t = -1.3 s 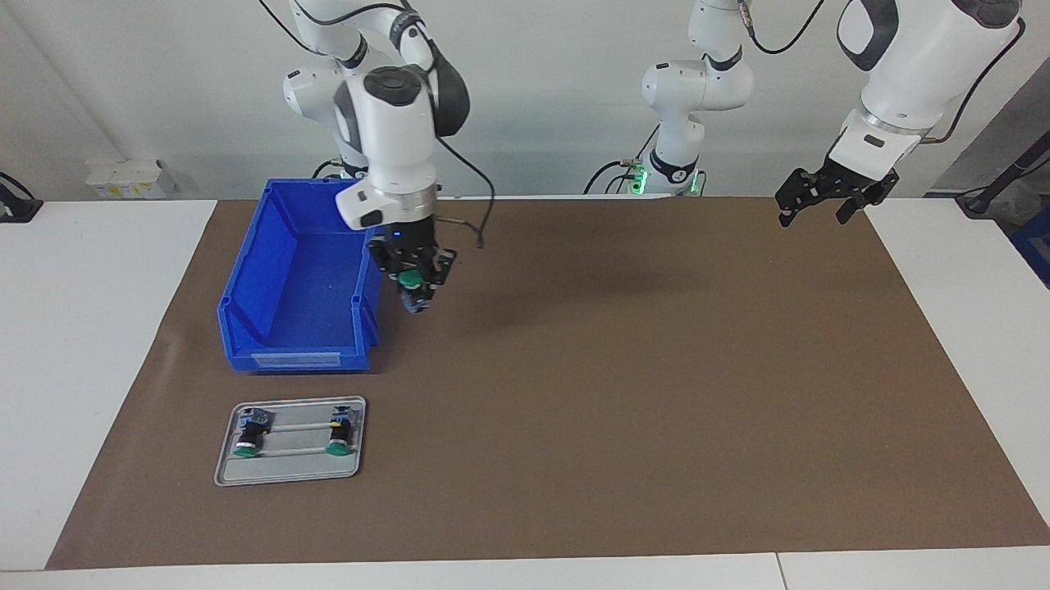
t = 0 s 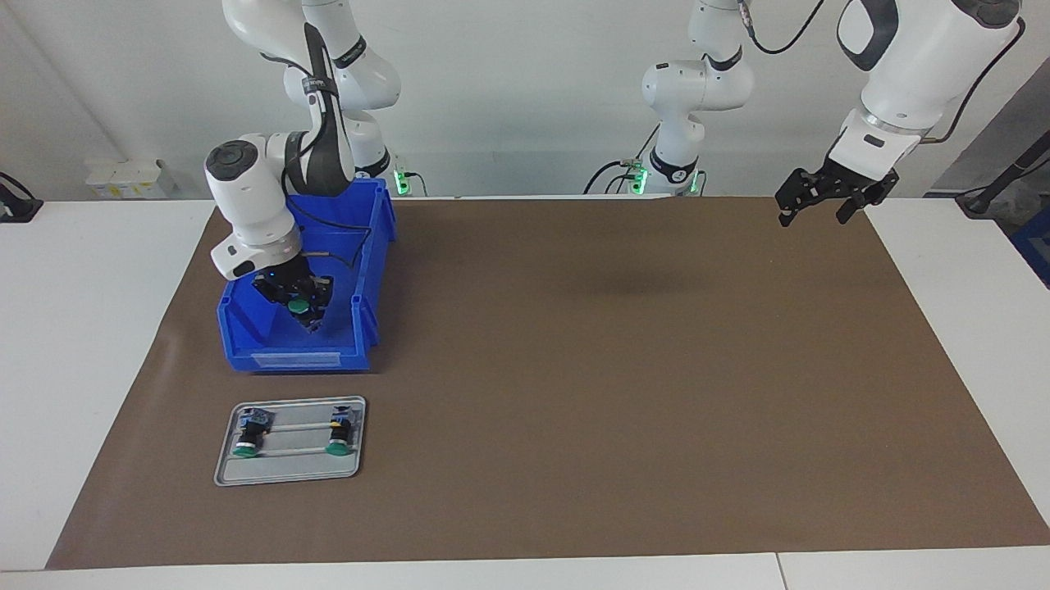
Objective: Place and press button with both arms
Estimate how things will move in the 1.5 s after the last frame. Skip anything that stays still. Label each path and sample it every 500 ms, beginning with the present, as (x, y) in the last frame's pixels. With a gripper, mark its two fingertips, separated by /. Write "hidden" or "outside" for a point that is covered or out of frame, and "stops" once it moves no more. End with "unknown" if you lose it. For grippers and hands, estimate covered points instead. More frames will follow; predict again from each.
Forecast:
robot's right gripper: (306, 314)/(327, 315) (280, 303)/(325, 306) (221, 250)/(275, 255) (178, 189)/(241, 196)

